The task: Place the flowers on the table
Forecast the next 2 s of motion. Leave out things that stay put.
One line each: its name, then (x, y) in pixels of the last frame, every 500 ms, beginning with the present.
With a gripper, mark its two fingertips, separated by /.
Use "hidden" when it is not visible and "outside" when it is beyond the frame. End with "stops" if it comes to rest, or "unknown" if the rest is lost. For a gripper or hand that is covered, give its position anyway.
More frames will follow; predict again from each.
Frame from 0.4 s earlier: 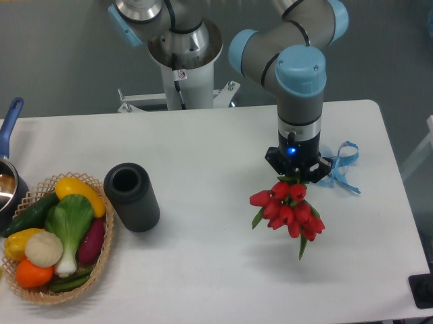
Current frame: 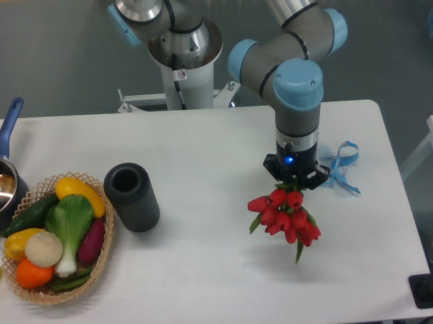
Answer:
red tulip bouquet: (287, 209) (283, 218) (282, 233) (285, 245) (286, 247)
gripper: (299, 192)/(294, 190) (296, 199)/(290, 197) (298, 218)/(283, 213) (309, 216)/(271, 205) (322, 193)/(281, 185)

